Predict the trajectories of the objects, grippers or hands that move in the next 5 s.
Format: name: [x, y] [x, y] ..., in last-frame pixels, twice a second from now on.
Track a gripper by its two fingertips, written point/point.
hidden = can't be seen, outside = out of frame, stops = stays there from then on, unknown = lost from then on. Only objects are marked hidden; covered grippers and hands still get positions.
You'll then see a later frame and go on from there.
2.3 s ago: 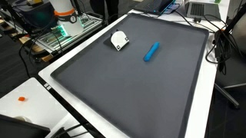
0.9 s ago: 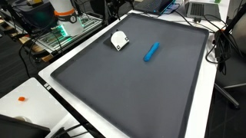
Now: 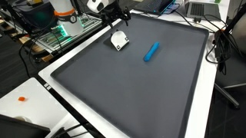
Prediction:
white dough scraper: [120, 40] [120, 40] [120, 40] [120, 40] [121, 40] [122, 40] [127, 36] [139, 28] [149, 27] [154, 33] [159, 36]
gripper: [113, 28]/[127, 25] [112, 29]/[125, 28] [112, 30]/[126, 30] [114, 33]/[127, 33] [118, 35]/[124, 35] [123, 36]/[124, 36] [128, 32]/[129, 32] [137, 23]/[139, 23] [145, 24]/[147, 23] [148, 31]/[149, 30] [154, 33]/[154, 33]

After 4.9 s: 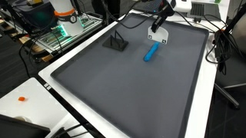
white dough scraper: [158, 35] [160, 37] [160, 38] [159, 40] [159, 40] [159, 41] [159, 41] [158, 41] [159, 39] stops
gripper: [153, 33]/[154, 32] [155, 35]/[155, 34] [155, 37]/[156, 36] [154, 38]/[155, 37] [154, 39]/[154, 38] [154, 39]/[154, 38] [154, 39]/[154, 39] [153, 39]/[154, 38] [153, 38]/[154, 37] [156, 34]/[156, 34] [154, 36]/[154, 35]

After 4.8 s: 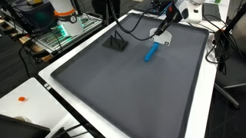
white dough scraper: [160, 37] [159, 39] [157, 40] [156, 42] [156, 43] [156, 43] [156, 43] [156, 44] [157, 43] [157, 41] [159, 39]
gripper: [155, 35]/[155, 34] [152, 37]/[152, 37] [151, 39]/[152, 38] [151, 40]/[152, 39] [151, 41]/[151, 40] [151, 41]/[151, 40] [151, 41]/[152, 40] [151, 45]/[152, 43] [151, 44]/[151, 44] [152, 43]/[152, 42] [154, 40]/[154, 39]

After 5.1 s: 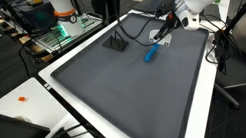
white dough scraper: [160, 38] [160, 41] [156, 44] [155, 45] [155, 46] [154, 47] [154, 47] [155, 44] [158, 42] [157, 43] [155, 46]
gripper: [155, 39]/[155, 39] [154, 42]/[154, 41] [150, 45]/[151, 44] [150, 46]/[150, 46] [149, 47]/[149, 47] [149, 48]/[149, 47] [149, 47]/[149, 47] [150, 45]/[150, 44] [152, 42]/[152, 42] [150, 45]/[150, 45] [148, 48]/[148, 48]

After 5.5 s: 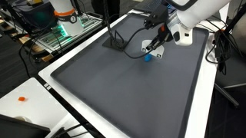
white dough scraper: [153, 49] [152, 50] [152, 50] [152, 50] [153, 47] [154, 44] [154, 40] [149, 36] [135, 33] [124, 30] [121, 30]
gripper: [147, 49]/[147, 49] [146, 50]/[147, 50] [146, 51]/[147, 51] [146, 51]/[147, 51] [148, 48]/[148, 48] [149, 46]/[149, 46] [148, 37]/[149, 36] [145, 32]/[145, 32] [132, 31]/[133, 31] [123, 29]/[124, 29] [122, 28]/[122, 28]

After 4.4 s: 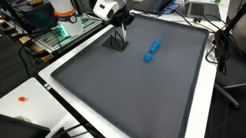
white dough scraper: [124, 30] [121, 30] [120, 32] [121, 36] [122, 39] [122, 41] stops
gripper: [124, 29]/[125, 29] [122, 28]/[122, 27] [123, 29]/[123, 29] [123, 33]/[124, 33] [124, 36]/[125, 36] [125, 38]/[125, 38] stops

